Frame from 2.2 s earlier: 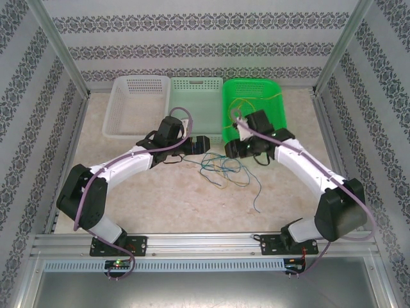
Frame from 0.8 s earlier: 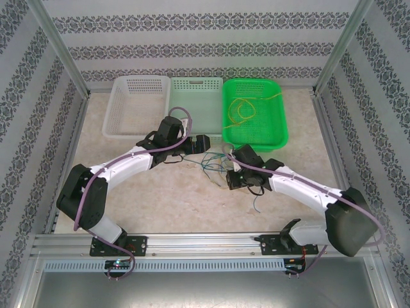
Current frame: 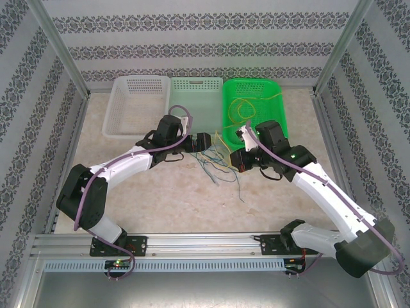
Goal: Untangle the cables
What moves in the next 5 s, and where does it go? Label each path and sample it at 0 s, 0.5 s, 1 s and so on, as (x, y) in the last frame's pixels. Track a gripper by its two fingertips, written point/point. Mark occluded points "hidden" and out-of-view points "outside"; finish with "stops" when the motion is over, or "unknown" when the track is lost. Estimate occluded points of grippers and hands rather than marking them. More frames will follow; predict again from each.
yellow cable: (220, 154) (218, 153) (217, 151) (211, 155) (208, 158) (209, 156) (211, 155) (212, 154) (214, 156) (213, 156) (208, 154)
teal cable: (208, 159) (207, 159) (206, 160) (207, 160) (208, 162) (207, 162) (207, 162) (207, 162) (205, 162) (203, 164) (201, 166)
blue cable: (210, 166) (209, 169) (209, 171) (209, 171) (209, 173) stops
robot's left gripper: (192, 142)/(210, 141) (202, 137)/(215, 137) (203, 137)/(215, 141) (198, 133)/(213, 143) (200, 129)/(214, 144) (208, 137)/(209, 139) (208, 137)/(209, 138) (210, 136)/(210, 136) (209, 136)/(209, 136) (209, 136)/(209, 137) (206, 134)/(206, 134)
robot's right gripper: (230, 159)/(230, 159) (224, 158)/(225, 158) (225, 157)/(226, 157) (221, 161)/(222, 161) (220, 161)/(221, 161) (221, 159)/(222, 159) (221, 158)/(222, 159) (231, 163)/(240, 163) (231, 171)/(243, 170) (223, 167)/(240, 158) (226, 159)/(240, 150)

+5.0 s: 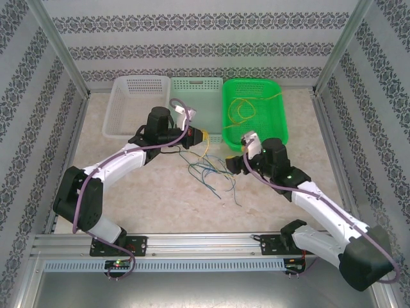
yellow cable: (208, 154) (208, 153) (207, 149) (203, 137) (192, 126) (184, 123) (187, 127) (194, 133) (196, 133) (199, 133) (211, 131)
blue cable: (209, 176) (209, 176) (209, 176) (209, 176) (208, 177) (207, 181) (206, 184) stops
robot's left gripper: (206, 134)/(206, 134) (209, 136)/(209, 136) (211, 132)/(212, 132) (205, 115)/(205, 116) (188, 105)/(188, 105) (178, 100)/(179, 100) (189, 111)/(189, 111) (197, 117)/(197, 117) (199, 116)/(199, 117) (197, 114)/(203, 118) (178, 115)/(194, 120)
robot's right gripper: (226, 158)/(241, 150) (218, 163)/(228, 154) (210, 160)/(215, 156) (216, 166)/(216, 166) (221, 169)/(222, 169) (221, 173)/(226, 170) (221, 150)/(235, 143) (199, 142)/(208, 140) (190, 145)/(194, 144) (198, 146)/(199, 146) (229, 135)/(229, 135)

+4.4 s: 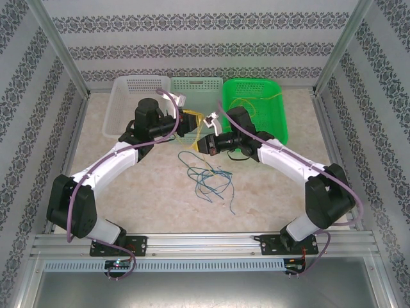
yellow cable: (197, 133) (209, 132) (221, 130) (229, 129) (228, 130) (229, 129) (230, 126) (236, 122) (240, 121) (236, 124) (239, 120)
robot's left gripper: (198, 115)/(202, 117) (181, 116)/(197, 121) (193, 120)/(204, 128) (207, 123)/(217, 149) (209, 133)/(212, 161) (215, 132)/(217, 157) (220, 141)/(221, 143) (218, 149)/(218, 150) (214, 153)/(214, 153) (201, 148)/(201, 148) (195, 133)/(196, 134)
robot's right gripper: (194, 148)/(194, 148) (225, 136)/(225, 136) (234, 130)/(234, 130) (227, 131)/(227, 131) (226, 134)/(226, 134) (225, 135)/(226, 135) (226, 135)/(227, 135) (251, 121)/(251, 121) (278, 121)/(279, 121) (271, 130)/(272, 129) (259, 116)/(260, 115)

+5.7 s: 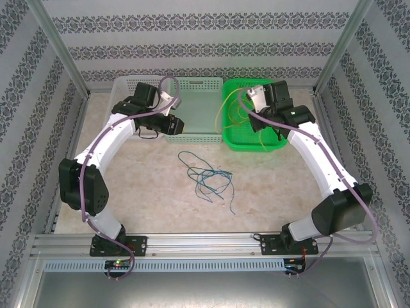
yellow cable: (242, 113) (244, 110) (247, 106) (249, 104) (251, 108) stops
blue cable: (222, 186) (222, 186) (222, 186) (222, 186) (222, 186) (222, 186) (222, 186) (221, 186) (217, 174) (210, 158) (209, 147)
robot's left gripper: (179, 127)/(184, 129) (180, 130)/(185, 131) (182, 133)/(186, 134) (182, 136)/(187, 137) (184, 141)/(190, 142) (205, 164)/(210, 168) (213, 188)/(217, 195) (217, 191)/(217, 191) (219, 155)/(219, 155) (217, 134)/(217, 134) (217, 119)/(218, 120)
robot's right gripper: (254, 116)/(254, 116) (263, 107)/(264, 107) (261, 108)/(261, 109) (260, 115)/(264, 117) (258, 115)/(268, 119) (254, 115)/(266, 118) (257, 126)/(269, 129) (258, 128)/(271, 131) (252, 139)/(265, 141) (233, 147)/(244, 147) (222, 149)/(232, 148)

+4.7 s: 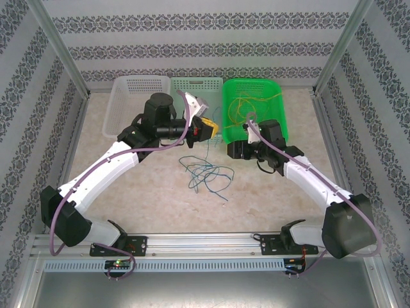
blue cable: (208, 152) (210, 144) (211, 136) (204, 114) (193, 123) (191, 136) (191, 149) (192, 157) (193, 157) stops
robot's left gripper: (217, 128)/(217, 128) (217, 116)/(217, 116) (215, 111)/(215, 112) (205, 104)/(206, 105) (200, 100)/(202, 102) (193, 96)/(195, 98) (170, 81)/(173, 82) (170, 104)/(176, 105) (170, 129)/(180, 130) (186, 147)/(196, 150) (193, 149)/(203, 154)
robot's right gripper: (228, 148)/(239, 148) (218, 153)/(228, 152) (214, 162)/(224, 160) (218, 165)/(223, 164) (220, 158)/(231, 156) (223, 146)/(235, 144) (222, 149)/(235, 148) (217, 150)/(229, 150) (220, 162)/(233, 160) (228, 163)/(240, 168) (230, 168)/(237, 180)

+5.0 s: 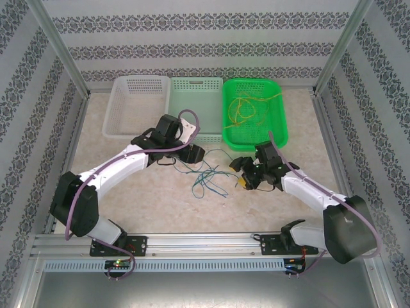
teal cable: (204, 168) (204, 168) (208, 173) (214, 166) (213, 157) (214, 156) (214, 155) (222, 152) (219, 148) (217, 146) (213, 143)
blue cable: (207, 183) (207, 183) (215, 193) (224, 180) (221, 169) (220, 169) (219, 169) (215, 167) stops
robot's left gripper: (193, 149)/(203, 154) (194, 146)/(204, 152) (192, 145)/(203, 151) (196, 143)/(206, 150) (202, 138)/(213, 144) (209, 138)/(218, 141) (203, 132)/(203, 132) (194, 117)/(194, 116) (191, 111)/(191, 111) (191, 105)/(191, 105) (188, 103)/(188, 103)
robot's right gripper: (230, 169)/(237, 180) (226, 168)/(231, 179) (233, 171)/(233, 171) (239, 153)/(239, 154) (226, 133)/(226, 133) (222, 130)/(223, 130) (232, 138)/(232, 138) (249, 159)/(250, 159) (245, 158)/(253, 165) (241, 155)/(257, 159) (250, 148)/(267, 150)

